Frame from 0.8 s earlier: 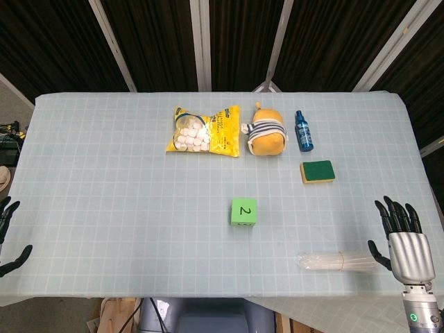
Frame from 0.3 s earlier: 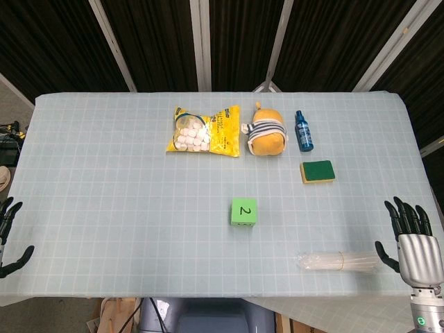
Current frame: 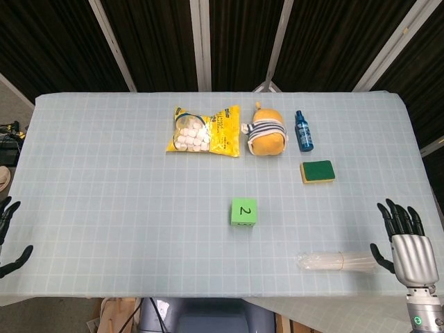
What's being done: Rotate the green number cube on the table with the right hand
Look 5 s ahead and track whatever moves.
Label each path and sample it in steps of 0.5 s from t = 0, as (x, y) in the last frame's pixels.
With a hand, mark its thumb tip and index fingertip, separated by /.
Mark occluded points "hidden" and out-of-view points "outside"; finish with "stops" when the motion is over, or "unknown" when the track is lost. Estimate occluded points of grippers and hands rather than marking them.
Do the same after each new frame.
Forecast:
green number cube: (243, 212) (243, 212) (243, 212) (243, 212) (243, 212) (242, 211) (237, 210) (230, 212) (222, 217) (216, 224) (215, 228)
left hand: (31, 246)/(19, 202) (31, 245)/(18, 201) (29, 244)/(16, 200) (26, 242)/(12, 198) (25, 241)/(10, 197) (25, 241)/(10, 197) (24, 240)/(9, 196) (23, 240)/(8, 195) stops
right hand: (373, 245)/(379, 204) (350, 230)/(343, 203) (319, 221)/(311, 204) (292, 218)/(283, 206) (273, 218)/(265, 206) (263, 215)/(255, 204) (255, 212)/(248, 200) (241, 210)/(234, 197) (222, 216)/(215, 204) (208, 229)/(201, 217) (204, 241)/(195, 230)

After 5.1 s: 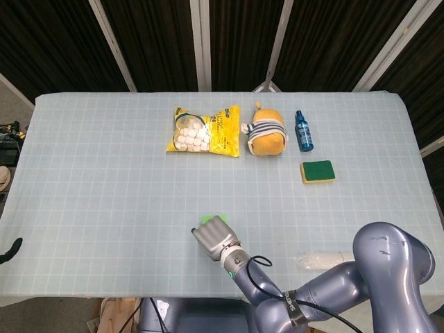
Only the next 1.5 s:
right hand: (203, 243)/(194, 232) (225, 171)/(218, 143) (301, 185)/(301, 149) (356, 236)/(357, 196)

